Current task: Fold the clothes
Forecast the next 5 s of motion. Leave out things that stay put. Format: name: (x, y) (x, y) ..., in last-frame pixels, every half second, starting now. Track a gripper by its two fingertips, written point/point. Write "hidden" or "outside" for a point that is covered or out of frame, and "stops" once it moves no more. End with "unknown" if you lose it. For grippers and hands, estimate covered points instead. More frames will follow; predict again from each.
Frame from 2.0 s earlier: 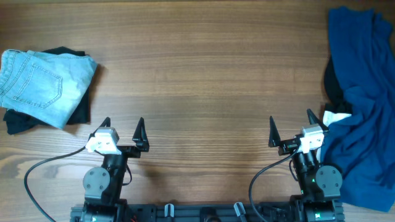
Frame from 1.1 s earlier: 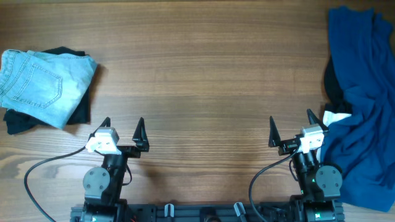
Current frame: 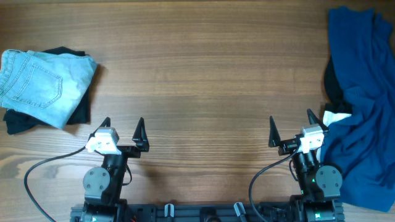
blue polo shirt: (364, 106) (364, 106) (364, 106) (364, 106) (364, 106) (364, 106) (364, 106) (363, 105) (353, 100) (315, 87) (288, 86)
black garment: (338, 93) (338, 93) (338, 93) (338, 93) (338, 93) (338, 93) (338, 93) (338, 93) (338, 93) hidden (326, 94)
robot's left gripper: (108, 119)/(140, 119) (108, 119)/(140, 120) (107, 115)/(139, 113) (112, 109)/(143, 105) (112, 109)/(143, 105) (112, 109)/(143, 105) (112, 109)/(143, 105) (112, 109)/(143, 105) (112, 109)/(143, 105) (112, 109)/(143, 104) (115, 105)/(143, 99)
robot's right gripper: (272, 117)/(306, 110) (272, 117)/(305, 111) (277, 113)/(309, 113) (297, 124)/(326, 140) (316, 138)/(330, 148) (318, 148)/(326, 154) (322, 150)/(324, 152) (325, 148)/(325, 148) (292, 109)/(292, 109) (199, 85)/(199, 85) (239, 79)/(267, 80)

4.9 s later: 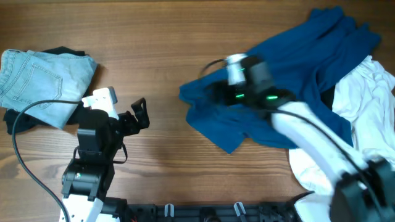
blue polo shirt: (289, 86) (285, 86) (256, 77) (196, 66) (187, 65) (183, 71) (181, 73) (181, 73) (181, 73) (180, 75) (179, 77)
robot's left gripper: (112, 106)/(142, 100) (162, 95)/(184, 94) (170, 73)/(171, 73) (135, 114)/(153, 94) (159, 117)/(170, 104) (142, 132)/(142, 132) (108, 135)/(121, 116) (138, 142)/(158, 129) (132, 142)/(150, 128) (141, 146)/(141, 146) (111, 138)/(111, 138)
robot's right gripper: (205, 90)/(231, 84) (275, 91)/(303, 101) (274, 94)/(303, 104) (281, 100)/(303, 108) (278, 108)/(301, 117) (280, 109)/(304, 119) (294, 112)/(317, 125) (293, 112)/(318, 125) (293, 112)/(317, 125) (292, 112)/(317, 126) (264, 90)/(281, 99)

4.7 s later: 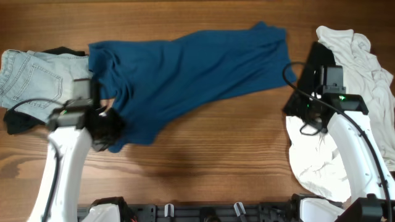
blue polo shirt: (179, 76) (178, 78) (178, 80) (177, 80) (178, 80) (179, 81) (181, 82) (181, 82) (181, 82) (183, 84) (188, 93)
robot's left gripper: (118, 132)/(118, 132) (110, 137)/(111, 137) (110, 133)/(110, 133) (110, 133)/(110, 133) (110, 133)/(110, 133) (110, 132)/(110, 132) (110, 131)/(110, 131) (109, 131)/(110, 131) (109, 130)/(110, 130) (109, 130)/(110, 130) (110, 135)/(110, 135)
robot's right gripper: (289, 107)/(313, 120) (261, 71)/(274, 80) (266, 71)/(273, 79) (265, 68)/(272, 75) (267, 74)/(267, 74) (286, 81)/(295, 90) (276, 79)/(287, 89) (278, 74)/(289, 84) (275, 71)/(285, 79) (276, 77)/(279, 79) (296, 105)/(296, 105)

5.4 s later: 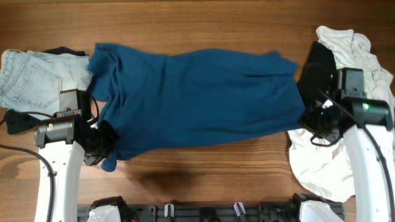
blue polo shirt: (193, 100) (202, 95) (199, 67) (199, 48) (199, 58) (198, 78) (198, 76) stops
white garment: (346, 123) (346, 123) (346, 123) (346, 123) (346, 123) (346, 123) (346, 123) (346, 123) (346, 123) (355, 121) (358, 124)
black garment: (322, 91) (322, 91) (322, 91) (322, 91) (322, 91) (322, 91) (322, 91) (322, 91) (322, 91) (335, 92) (340, 94)
robot's left gripper: (111, 146)/(111, 146) (80, 74)/(80, 74) (85, 10)/(85, 10) outside (130, 102)/(130, 102) (104, 141)/(104, 141) (105, 96)/(105, 95) (106, 94)/(116, 85) (117, 120)/(125, 113) stops
robot's right gripper: (307, 124)/(307, 124) (367, 60)/(367, 61) (321, 9)/(322, 10) outside (308, 83)/(308, 83) (321, 126)/(322, 126) (310, 88)/(310, 88) (295, 68)/(305, 72) (290, 118)/(290, 118) (318, 113)/(322, 116) (292, 92)/(309, 100)

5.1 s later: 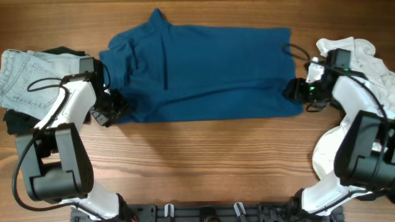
blue polo shirt: (199, 73) (205, 80) (210, 87) (215, 93) (215, 93) (215, 92) (216, 91) (215, 92) (215, 92) (215, 92) (212, 96)
robot's left gripper: (115, 120)/(127, 111) (117, 141)/(128, 133) (116, 121)/(123, 115) (106, 147)/(112, 142) (124, 138)/(136, 132) (134, 126)/(134, 126) (116, 113)/(131, 103) (113, 150)/(116, 147) (153, 121)/(162, 115) (157, 91)/(172, 81) (130, 134)/(145, 126)
robot's right gripper: (285, 94)/(302, 99) (320, 128)/(320, 128) (320, 128)/(321, 129) (320, 130)/(320, 130) (319, 130)/(321, 130) (319, 129)/(321, 130) (319, 129)/(321, 130) (319, 129)/(321, 130) (319, 129)/(321, 130) (319, 129)/(321, 130) (306, 130)/(309, 132)

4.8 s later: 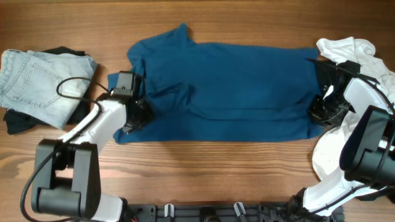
blue polo shirt: (214, 91) (210, 104) (209, 104) (209, 104) (209, 104) (209, 104) (209, 104) (209, 105) (209, 115) (209, 124) (208, 128)
robot's left gripper: (133, 122)/(147, 114) (123, 153)/(137, 143) (111, 88)/(139, 76) (117, 50)/(136, 43) (132, 57)/(132, 57) (134, 60)/(134, 60) (137, 60)/(137, 60) (137, 59)/(137, 59) (119, 83)/(119, 83) (110, 124)/(110, 124) (107, 136)/(116, 131)
robot's right gripper: (312, 121)/(314, 122) (311, 138)/(316, 142) (311, 93)/(328, 103) (306, 95)/(324, 104) (305, 95)/(321, 104) (298, 58)/(316, 64) (300, 54)/(314, 59) (304, 65)/(304, 65) (314, 100)/(315, 100) (329, 116)/(329, 117) (326, 117)/(340, 122)

